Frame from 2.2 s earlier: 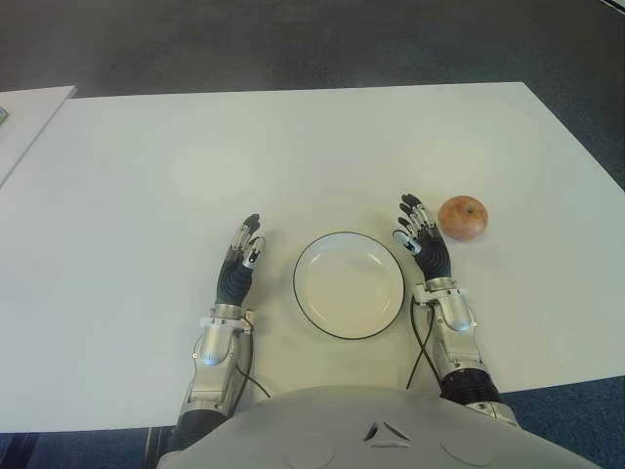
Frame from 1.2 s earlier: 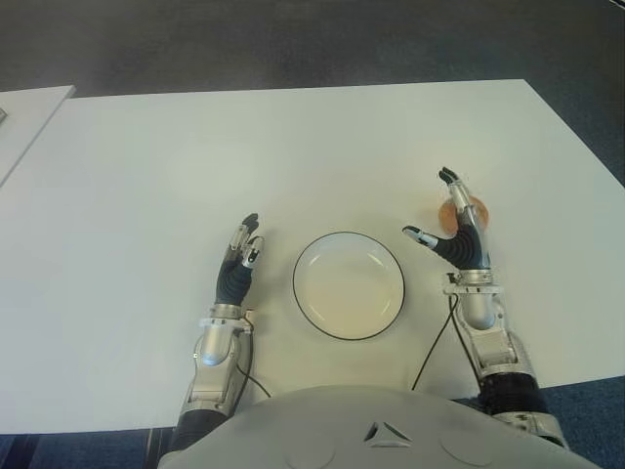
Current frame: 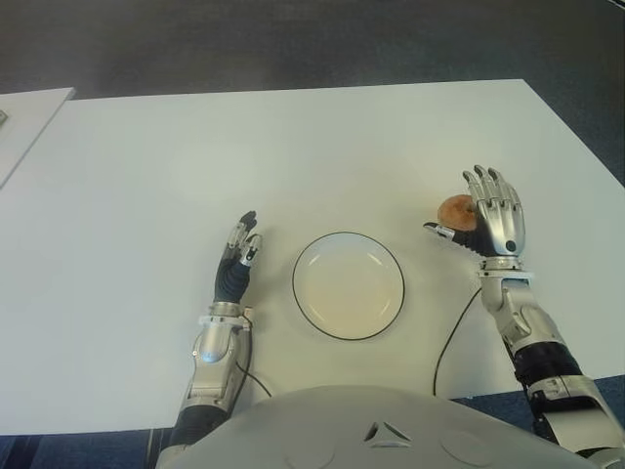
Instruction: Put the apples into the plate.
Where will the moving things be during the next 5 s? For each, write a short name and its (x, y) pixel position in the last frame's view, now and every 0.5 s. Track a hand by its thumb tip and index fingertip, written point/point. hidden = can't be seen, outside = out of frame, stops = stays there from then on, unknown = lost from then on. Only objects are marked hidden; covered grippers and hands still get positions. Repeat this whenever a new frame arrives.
red-yellow apple: (463, 217) (463, 217) (463, 217) (463, 217) (463, 217) (465, 213) (467, 209) (465, 205) (449, 202) (393, 221) (337, 240)
left robot hand: (257, 234)/(252, 212) (255, 233)/(250, 210) (252, 232)/(247, 209) (249, 233)/(245, 211) (246, 235)/(242, 213) (245, 237)/(241, 215) (244, 239)/(240, 216) (244, 239)/(240, 218) (244, 239)/(240, 217) (248, 238)/(244, 214) (252, 238)/(248, 212)
right robot hand: (424, 225)/(465, 173) (430, 224)/(471, 176) (431, 226)/(470, 181) (434, 226)/(474, 184) (433, 225)/(472, 184) (434, 222)/(469, 185) (435, 219)/(467, 185) (432, 216)/(467, 182) (418, 216)/(449, 177) (369, 246)/(384, 195) (319, 275)/(320, 212)

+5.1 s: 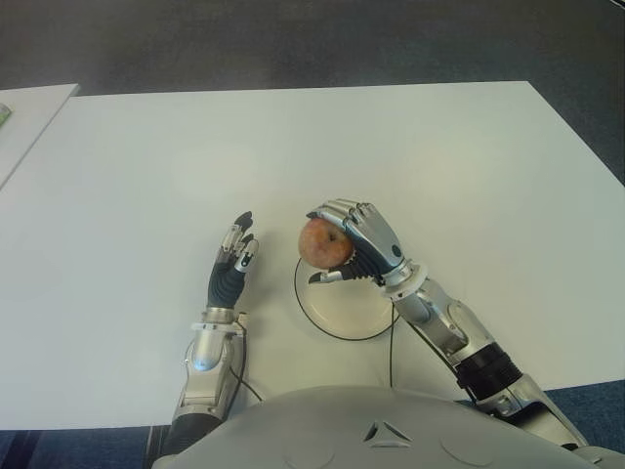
red-yellow apple: (326, 243) (332, 249) (342, 255) (349, 251) (355, 248) (362, 244) (364, 244) (359, 251) (344, 266) (335, 281) (338, 297)
white plate with dark rim: (349, 285) (349, 285) (350, 286) (354, 291) (359, 295) (363, 299) stops
left robot hand: (253, 237)/(249, 212) (258, 238)/(253, 213) (259, 242)/(254, 216) (261, 244)/(256, 218) (263, 246)/(258, 220) (266, 247)/(261, 222) (268, 246)/(263, 220) (269, 243)/(264, 218) (269, 238)/(264, 214) (270, 234)/(265, 211) (270, 232)/(265, 208)
right robot hand: (310, 281)/(307, 216) (317, 285)/(313, 224) (327, 288)/(324, 231) (333, 285)/(331, 227) (338, 282)/(339, 224) (344, 278)/(346, 221) (345, 277)/(347, 219) (346, 273)/(348, 214) (346, 266)/(346, 199) (344, 260)/(345, 189) (342, 256)/(345, 185)

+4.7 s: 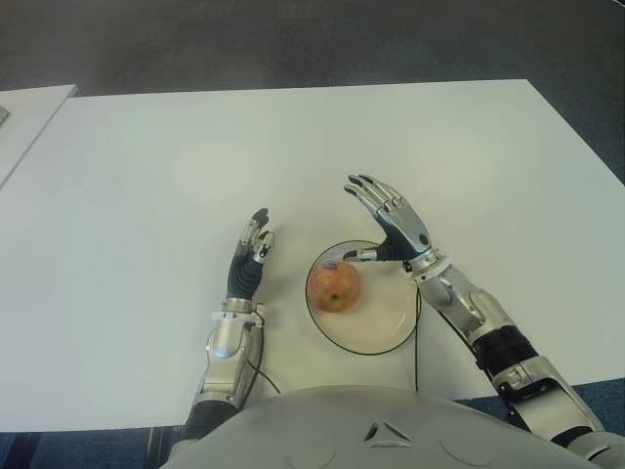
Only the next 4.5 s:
red-yellow apple: (335, 286) (340, 303) (346, 317) stops
left robot hand: (270, 233)/(266, 209) (269, 231)/(264, 208) (268, 231)/(263, 207) (268, 230)/(263, 206) (264, 233)/(259, 210) (260, 240)/(254, 217) (258, 244)/(250, 221) (247, 246)/(239, 220) (229, 246)/(221, 217) (219, 237)/(210, 204)
right robot hand: (343, 258)/(345, 188) (349, 249)/(352, 180) (383, 218)/(387, 159) (457, 186)/(437, 160) (480, 205)/(450, 195) (463, 224)/(443, 205) (439, 235)/(438, 209) (424, 238)/(430, 209) (416, 239)/(420, 208) (411, 240)/(414, 208)

